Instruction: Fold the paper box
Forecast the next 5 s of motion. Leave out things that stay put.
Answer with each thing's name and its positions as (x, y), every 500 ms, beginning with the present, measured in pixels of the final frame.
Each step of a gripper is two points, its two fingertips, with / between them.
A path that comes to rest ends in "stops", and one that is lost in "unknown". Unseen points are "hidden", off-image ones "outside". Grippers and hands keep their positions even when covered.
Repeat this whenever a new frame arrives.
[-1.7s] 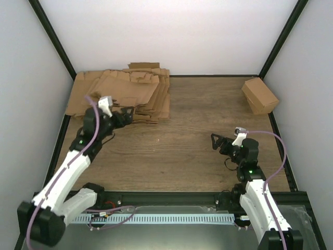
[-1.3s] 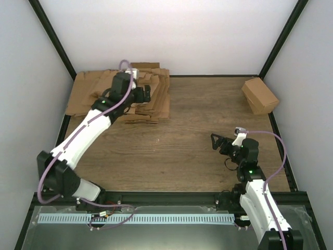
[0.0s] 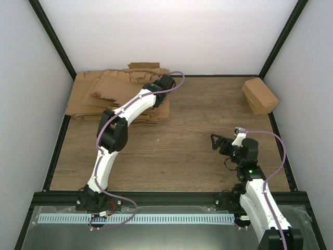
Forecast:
flat brown cardboard box blank: (126, 89) (123, 84) (119, 71) (145, 114) (163, 146) (163, 146) (163, 146) (163, 145) (162, 144) (162, 145) (157, 147)
robot's left gripper: (141, 92)/(149, 98) (139, 89)/(139, 89) (119, 62)/(120, 62) (156, 132)/(167, 137) (148, 131)/(163, 132) (129, 135)/(142, 132) (131, 131)/(140, 128) (133, 126)/(137, 125) (132, 126)/(132, 126) (130, 132)/(130, 132) (120, 138)/(120, 138)
robot's right gripper: (211, 135)/(225, 139) (211, 135)/(225, 139) (211, 135)/(225, 139) (213, 136)/(226, 143) (204, 140)/(214, 149) (196, 146)/(206, 152) (194, 157)/(199, 160) (193, 159)/(196, 161) (194, 155)/(194, 155) (195, 145)/(197, 145) (191, 143)/(202, 145)

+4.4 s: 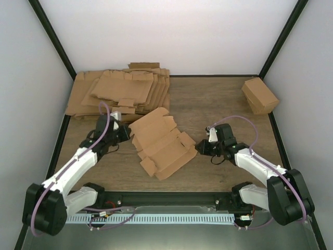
flat brown cardboard box blank: (162, 144) (158, 148) (154, 144) (155, 145) (155, 146) (154, 147) (154, 147) (155, 148) (155, 148) (158, 145) (163, 149)
robot's left gripper: (130, 129)/(131, 129) (122, 138)/(122, 138) (119, 145)/(119, 145) (121, 148)/(121, 147) (120, 148)/(120, 148) (118, 152)/(122, 146) (110, 144)/(122, 132) (114, 128)/(129, 121) (123, 136)/(134, 132) (132, 141)/(132, 141) (136, 145)/(136, 145)
robot's right gripper: (195, 147)/(196, 148) (191, 141)/(202, 143) (190, 157)/(200, 162) (183, 158)/(192, 163) (175, 157)/(183, 162) (175, 153)/(182, 158) (176, 150)/(185, 154) (180, 145)/(189, 149) (180, 144)/(189, 147) (183, 145)/(191, 148) (190, 143)/(201, 147)

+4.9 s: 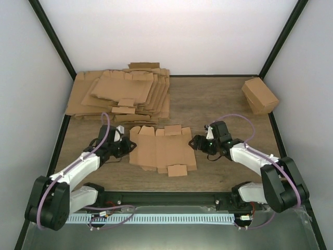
flat brown cardboard box blank: (163, 149) (161, 149) (163, 152) (162, 154) (162, 154) (162, 154) (162, 154) (162, 153) (163, 151) (169, 145) (176, 142)
robot's left gripper: (136, 145)/(136, 145) (134, 146)/(135, 146) (131, 156)/(141, 148) (130, 131)/(147, 128) (151, 129)/(166, 141) (158, 126)/(168, 139) (163, 127)/(170, 142) (165, 125)/(170, 134) (166, 124)/(166, 124) (164, 117)/(165, 118) (156, 127)/(156, 127)
robot's right gripper: (189, 143)/(200, 147) (191, 147)/(203, 150) (192, 146)/(207, 150) (195, 146)/(209, 151) (196, 147)/(210, 153) (196, 149)/(209, 155) (196, 149)/(209, 155) (196, 150)/(209, 156) (196, 150)/(209, 156) (196, 149)/(209, 155) (196, 133)/(211, 137)

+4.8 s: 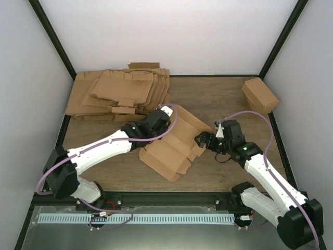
flat brown cardboard box blank: (174, 142) (178, 143) (180, 146) (182, 150) (187, 153) (189, 155) (189, 157) (190, 157) (190, 157) (192, 156) (196, 153)
robot's left gripper: (159, 120)/(159, 120) (150, 133)/(150, 133) (148, 137)/(148, 137) (154, 143)/(154, 143) (157, 146)/(157, 146) (159, 147)/(159, 147) (159, 148)/(159, 148) (160, 148)/(160, 149) (160, 148)/(160, 149) (160, 148)/(161, 148) (152, 141)/(165, 151)
robot's right gripper: (195, 138)/(210, 143) (196, 131)/(211, 135) (195, 132)/(209, 136) (192, 134)/(203, 144) (191, 133)/(199, 146) (193, 127)/(200, 142) (196, 124)/(201, 141) (198, 120)/(202, 138) (195, 123)/(198, 135) (197, 126)/(197, 129) (196, 129)/(197, 130)

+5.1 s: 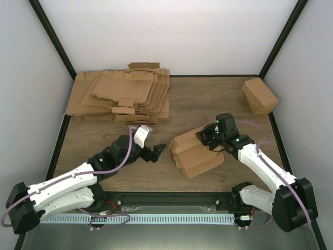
flat brown cardboard box blank: (197, 152) (197, 153) (196, 152) (196, 152) (196, 149) (196, 149) (193, 149) (190, 150) (186, 151) (182, 152) (179, 155)
robot's left gripper: (151, 135)/(166, 145) (161, 124)/(178, 133) (170, 129)/(185, 138) (175, 130)/(189, 139) (180, 129)/(191, 137) (183, 125)/(190, 131) (184, 121)/(189, 127) (188, 124)/(189, 124) (178, 127)/(178, 127) (170, 132)/(170, 132) (165, 135)/(166, 135)
robot's right gripper: (197, 133)/(197, 135) (196, 137)/(197, 139) (195, 135)/(197, 138) (193, 130)/(200, 136) (198, 137)/(208, 143) (202, 154)/(206, 157) (203, 158)/(206, 159) (204, 158)/(205, 159) (201, 149)/(205, 150) (199, 137)/(205, 138) (194, 135)/(205, 135)

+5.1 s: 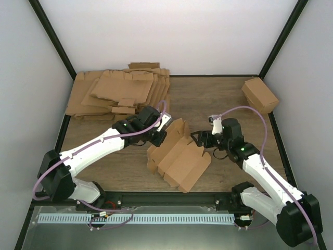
flat brown cardboard box blank: (178, 155) (178, 155) (177, 156) (175, 157) (172, 159) (170, 161) (170, 162) stops
robot's left gripper: (165, 135)/(166, 135) (165, 135)/(165, 135) (165, 136)/(165, 136) (163, 137)/(163, 137) (161, 138)/(161, 139) (161, 141)/(161, 141) stops
robot's right gripper: (191, 134)/(204, 133) (182, 138)/(193, 130) (183, 132)/(193, 126) (190, 129)/(195, 127) (193, 129)/(193, 129) (192, 135)/(195, 134) (189, 135)/(194, 134) (191, 135)/(192, 135) (183, 139)/(183, 139) (182, 140)/(186, 138) (182, 140)/(190, 138)

